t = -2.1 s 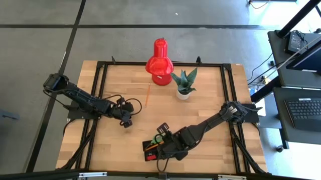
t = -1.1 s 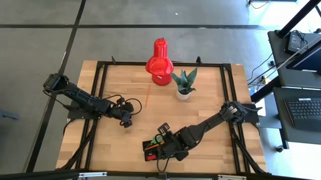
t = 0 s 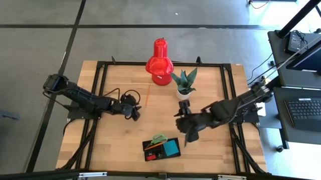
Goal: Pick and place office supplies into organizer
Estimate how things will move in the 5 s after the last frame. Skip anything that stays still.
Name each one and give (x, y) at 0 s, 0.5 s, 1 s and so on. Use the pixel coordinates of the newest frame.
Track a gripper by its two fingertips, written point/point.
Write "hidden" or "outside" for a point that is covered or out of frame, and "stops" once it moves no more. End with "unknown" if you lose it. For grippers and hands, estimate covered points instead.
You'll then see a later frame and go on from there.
orange pencil: (147, 96) (147, 96) (147, 96) (147, 96) (149, 96) (153, 100) (156, 109) (158, 115) stops
robot's left gripper: (139, 104)/(141, 107) (147, 102)/(150, 104) (148, 99)/(150, 102) (146, 101)/(148, 104) (145, 105)/(146, 106) (145, 108)/(145, 108) (146, 114)/(146, 115) (147, 118)/(147, 118) stops
robot's right gripper: (176, 125)/(174, 117) (180, 114)/(179, 107) (180, 114)/(180, 106) (180, 114)/(180, 106) (180, 114)/(180, 106) (178, 116)/(179, 109) (179, 119)/(180, 113) (174, 121)/(175, 114) (171, 117)/(173, 111) (170, 119)/(171, 113) (170, 119)/(171, 116)

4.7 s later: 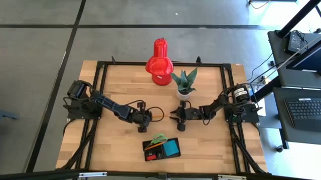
robot's left gripper: (148, 118)/(148, 118) (144, 118)/(144, 122) (141, 118)/(141, 121) stops

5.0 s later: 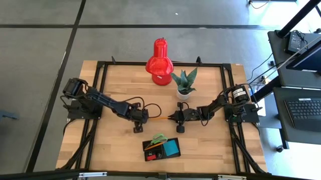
orange pencil: (158, 118) (156, 115) (157, 119) (158, 124) (160, 134) (160, 139) (157, 143) (156, 144) stops
robot's left gripper: (142, 120)/(142, 121) (140, 114)/(140, 117) (132, 113)/(133, 116) (129, 112)/(131, 115) (131, 112)/(132, 115) (131, 111)/(132, 114) (131, 111)/(132, 114) (131, 111)/(132, 114) (131, 111)/(132, 113) (133, 112)/(134, 115) (141, 101)/(142, 104)
robot's right gripper: (168, 118)/(168, 117) (167, 115)/(167, 115) (168, 110)/(168, 109) (171, 123)/(171, 122) (174, 135)/(174, 134) (171, 137)/(171, 136) (168, 140)/(168, 139) (167, 140)/(166, 139) (170, 138)/(167, 133) (176, 124)/(175, 118) (186, 107)/(186, 102)

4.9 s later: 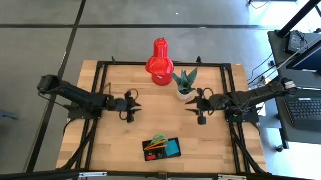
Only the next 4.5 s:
robot's left gripper: (142, 107)/(142, 110) (131, 78)/(133, 80) (120, 75)/(122, 77) stops
robot's right gripper: (184, 111)/(184, 105) (195, 91)/(196, 86) (206, 88)/(208, 83) (205, 85)/(208, 81) (203, 87)/(205, 83) stops

